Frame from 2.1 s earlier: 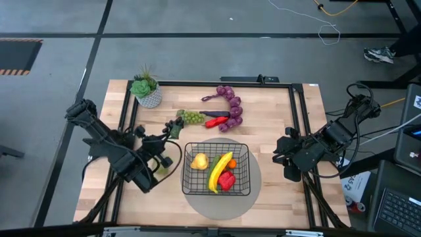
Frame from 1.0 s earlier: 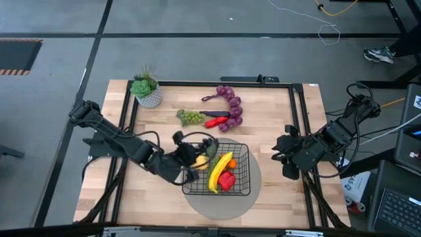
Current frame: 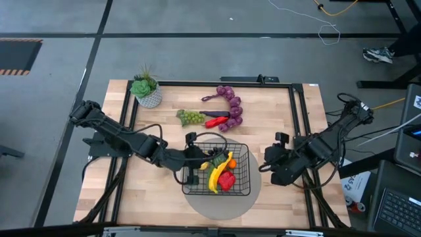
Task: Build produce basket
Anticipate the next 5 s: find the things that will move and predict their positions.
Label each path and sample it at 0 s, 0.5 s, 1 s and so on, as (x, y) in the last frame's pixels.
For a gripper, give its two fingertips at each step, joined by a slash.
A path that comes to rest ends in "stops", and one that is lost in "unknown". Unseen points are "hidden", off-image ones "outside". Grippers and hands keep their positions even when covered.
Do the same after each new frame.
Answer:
black grape bunch: (216, 157) (214, 159) (212, 161) (208, 162) (204, 162) (201, 166) (202, 178) (202, 182) stops
robot's left gripper: (213, 157)/(213, 157) (211, 158)/(211, 158) (208, 163)/(208, 163) (208, 163)/(208, 163) (202, 162)/(202, 162) (202, 159)/(203, 162) (202, 159)/(203, 163) (201, 150)/(202, 154) (185, 140)/(186, 142) (164, 157)/(166, 158) (169, 163)/(171, 164)
robot's right gripper: (265, 163)/(266, 155) (265, 169)/(267, 161) (264, 167)/(266, 159) (248, 159)/(250, 150) stops

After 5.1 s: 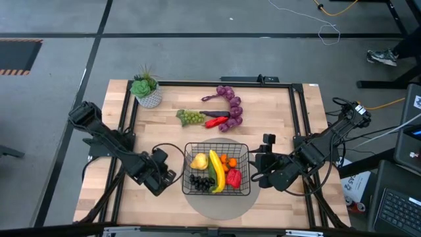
robot's left gripper: (167, 164)/(168, 165) (151, 175)/(152, 175) (131, 158)/(133, 158) (147, 141)/(149, 142) (158, 154)/(159, 155) (159, 153)/(161, 158) stops

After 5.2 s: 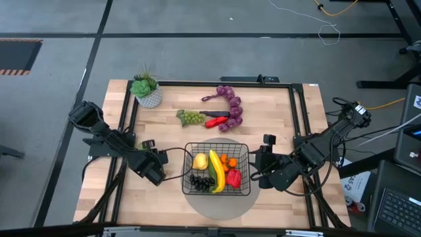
green pear: (145, 152) hidden hidden hidden (186, 147) (207, 169) (212, 175) stops
robot's left gripper: (158, 154)/(159, 160) (158, 155)/(158, 155) (157, 151)/(157, 151) (164, 139)/(164, 139) (186, 132)/(186, 132) (204, 130)/(205, 131) (208, 143)/(208, 144) stops

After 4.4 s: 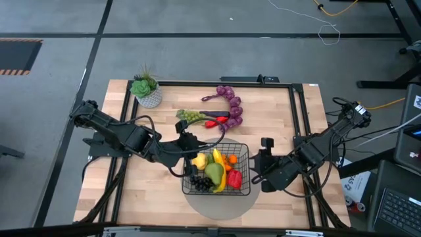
robot's left gripper: (208, 143)/(208, 144) (208, 142)/(208, 143) (205, 141)/(205, 142) (189, 136)/(189, 137) (185, 139)/(185, 141) (181, 130)/(181, 132) (177, 131)/(177, 132) (160, 116)/(161, 117) (163, 122)/(163, 123) (165, 125)/(165, 126) (167, 125)/(167, 126)
robot's right gripper: (250, 168)/(250, 159) (250, 168)/(250, 160) (244, 156)/(246, 148) (244, 136)/(245, 129) (243, 117)/(246, 111) (243, 116)/(246, 109) (244, 116)/(246, 109) (245, 117)/(247, 110) (244, 116)/(246, 109) (243, 116)/(245, 109) (241, 114)/(243, 107)

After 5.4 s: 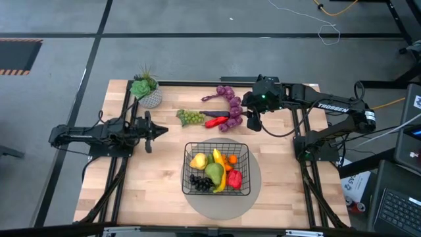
green grape bunch: (191, 117) (191, 117) (191, 117) (191, 117) (191, 117) (191, 117) (190, 117) (190, 113) (205, 103) (231, 117) (252, 133)
robot's right gripper: (240, 114)/(241, 106) (231, 107)/(233, 99) (220, 86)/(223, 77) (212, 90)/(215, 83) (198, 109)/(200, 104) (194, 119)/(196, 114) (194, 120)/(195, 117) (192, 108)/(192, 108) (213, 99)/(213, 99) (244, 114)/(244, 114) (268, 133)/(268, 133)

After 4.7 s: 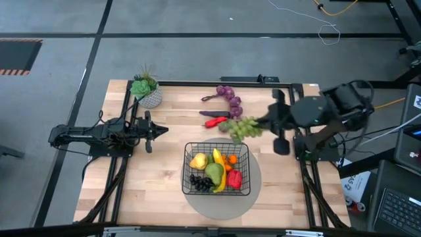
green grape bunch: (242, 128) (253, 134) (230, 130) (229, 133) (233, 135) (237, 139) (236, 148) (227, 151) (218, 153) (209, 151) (209, 156)
robot's right gripper: (254, 126)/(254, 126) (267, 129)/(267, 129) (240, 132)/(240, 132) (240, 132)/(240, 132) (244, 120)/(244, 120) (244, 136)/(244, 136) (241, 145)/(241, 145) (232, 150)/(232, 150) (228, 150)/(228, 150) (217, 150)/(217, 149) (217, 155)/(217, 152)

